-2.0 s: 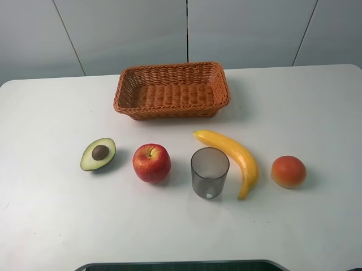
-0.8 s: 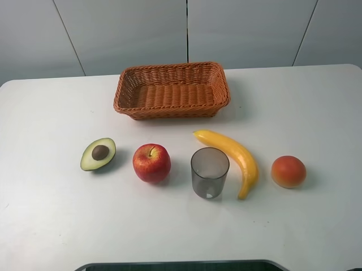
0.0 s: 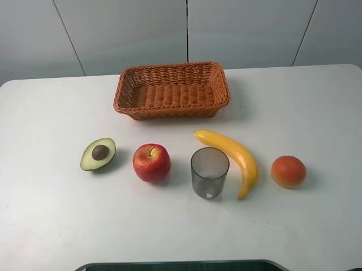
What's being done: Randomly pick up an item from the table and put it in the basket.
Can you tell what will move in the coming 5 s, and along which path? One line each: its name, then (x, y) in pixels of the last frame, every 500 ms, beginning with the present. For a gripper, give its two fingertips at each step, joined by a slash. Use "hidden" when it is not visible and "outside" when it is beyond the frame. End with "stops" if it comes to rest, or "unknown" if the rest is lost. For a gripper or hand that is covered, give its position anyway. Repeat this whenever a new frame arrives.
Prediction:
black robot gripper: outside outside (312, 152)/(304, 141) (224, 148)/(216, 136) (152, 157)/(158, 138) (142, 171)/(159, 147) (137, 178)/(161, 150) (139, 181)/(162, 152) (141, 185)/(164, 154) (143, 184)/(163, 154) (145, 185)/(163, 154)

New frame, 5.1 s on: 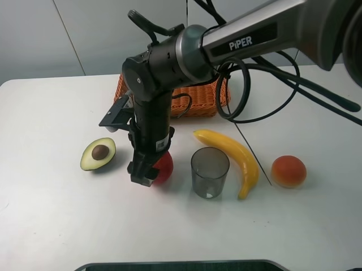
red apple: (154, 165) (152, 142) (164, 117) (190, 94) (191, 88) (192, 81) (192, 77) (181, 80) (157, 85) (149, 93) (150, 93)
black robot gripper: (145, 185)/(163, 154) (140, 162)/(162, 132) (147, 137)/(179, 107) (170, 111)/(207, 86) (172, 100)/(207, 83) (175, 90)/(206, 79) (177, 82)/(206, 78) (177, 84)/(210, 79) (188, 83)/(228, 76) (237, 92)/(283, 87) (293, 105)/(348, 106)

